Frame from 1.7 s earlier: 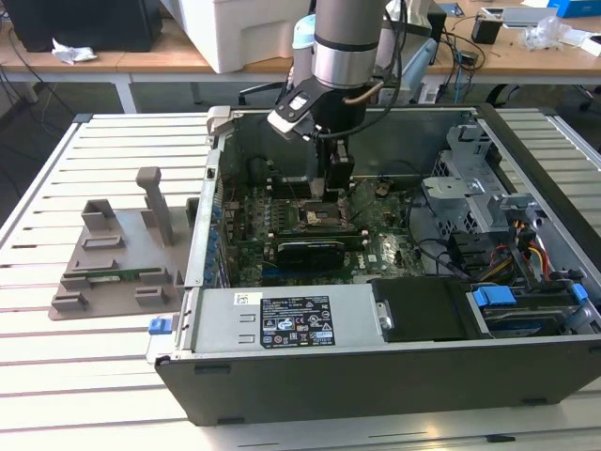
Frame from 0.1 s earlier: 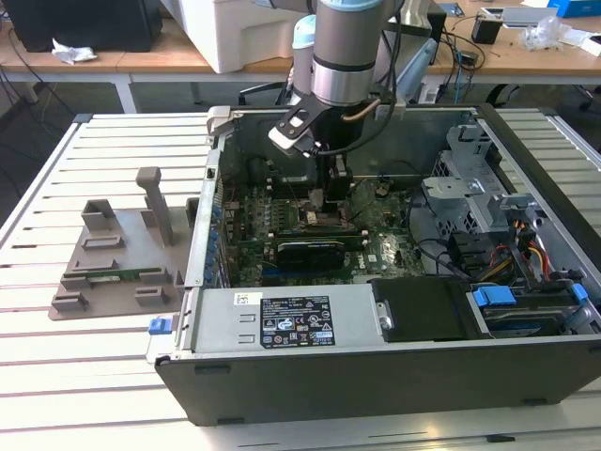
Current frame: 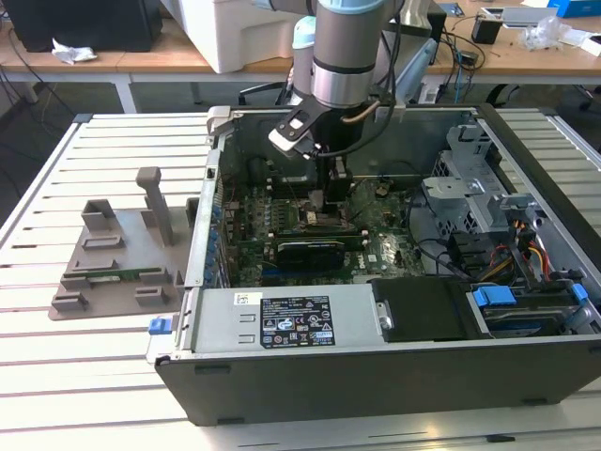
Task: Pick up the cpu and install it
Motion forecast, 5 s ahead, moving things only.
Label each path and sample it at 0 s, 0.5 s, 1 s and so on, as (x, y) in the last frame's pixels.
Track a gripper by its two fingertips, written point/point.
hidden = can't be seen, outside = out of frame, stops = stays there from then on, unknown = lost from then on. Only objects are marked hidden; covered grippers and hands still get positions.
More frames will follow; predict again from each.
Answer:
silver square CPU: (323, 200) (322, 205) (322, 208) stops
gripper: (328, 211)/(322, 193) (326, 216)/(322, 198) (325, 220)/(322, 202) (324, 223)/(321, 204) (323, 222)/(320, 203) (323, 223)/(320, 205) (322, 223)/(320, 205) (323, 224)/(320, 203) (323, 223)/(320, 202) (323, 217)/(320, 195) (323, 212)/(321, 199)

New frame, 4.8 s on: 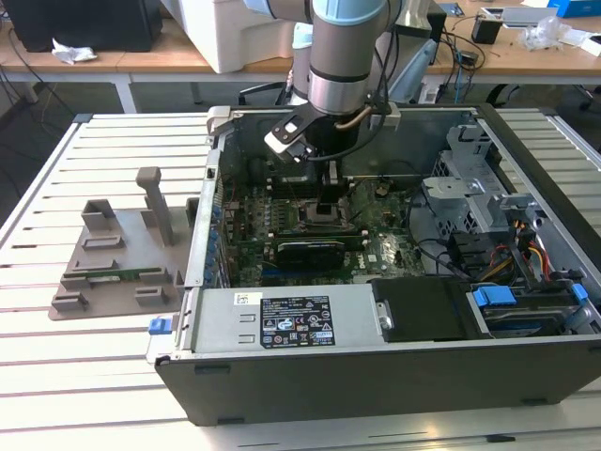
gripper: (323, 214)/(320, 196) (322, 209)/(321, 204) (321, 212)/(321, 211) (321, 213)/(321, 213) (327, 212)/(327, 212) (329, 195)/(329, 195) (331, 177)/(331, 177) (333, 161)/(333, 161) (334, 146)/(334, 146) stops

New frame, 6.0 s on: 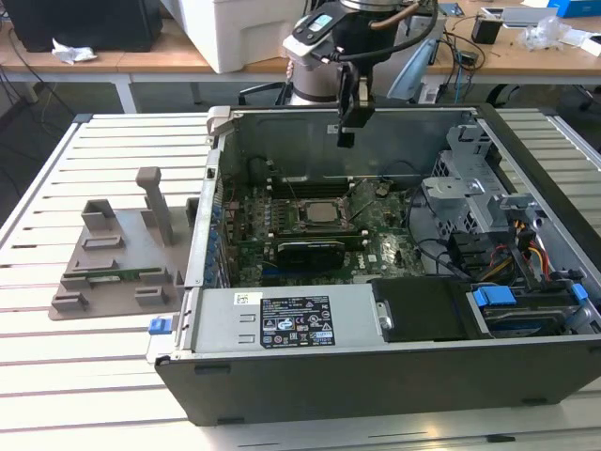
metal CPU socket retention frame: (359, 200) (359, 200) (359, 200) (359, 200) (359, 200) (359, 200) (359, 200) (359, 200) (355, 199) (350, 198) (345, 197)
gripper: (343, 146)/(343, 145) (368, 148)/(368, 148) (374, 155)/(374, 155) (376, 161)/(376, 161) (380, 167)/(380, 167) (383, 174)/(383, 174) (384, 181)/(384, 181) (383, 188)/(383, 188) (378, 191)/(378, 191) (367, 192)/(367, 191) (359, 192)/(359, 192)

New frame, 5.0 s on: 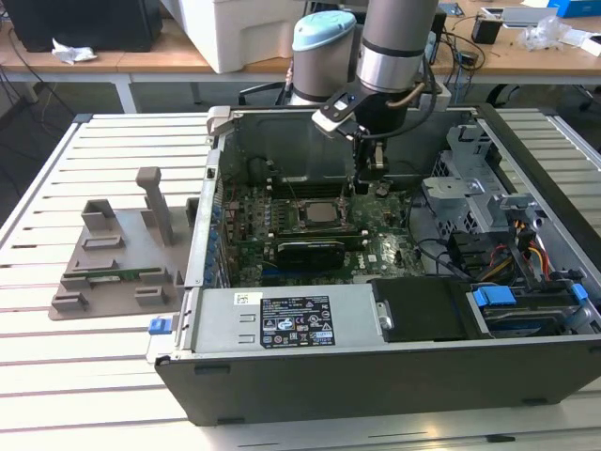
metal CPU socket retention frame: (345, 197) (331, 205) (322, 210) stops
gripper: (359, 192)/(359, 192) (353, 192)/(353, 192) (345, 193)/(345, 193) (328, 201)/(328, 200) (315, 207)/(314, 207) (308, 212)/(308, 212) (305, 214)/(305, 213) (316, 213)/(316, 213) (324, 209)/(324, 209) (326, 191)/(326, 191) (327, 181)/(327, 181)

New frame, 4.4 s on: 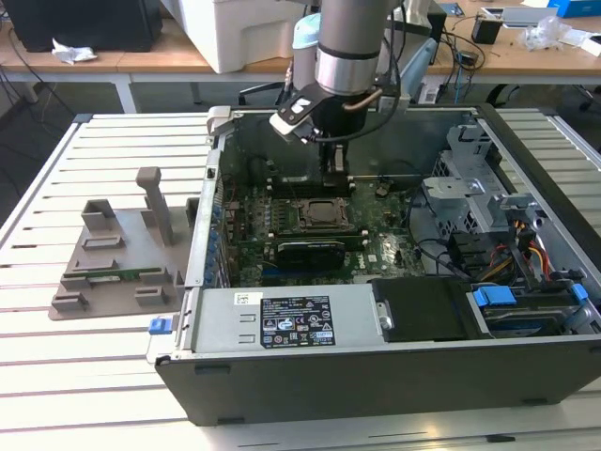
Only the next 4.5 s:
gripper: (326, 195)/(326, 195) (327, 181)/(327, 181) stops

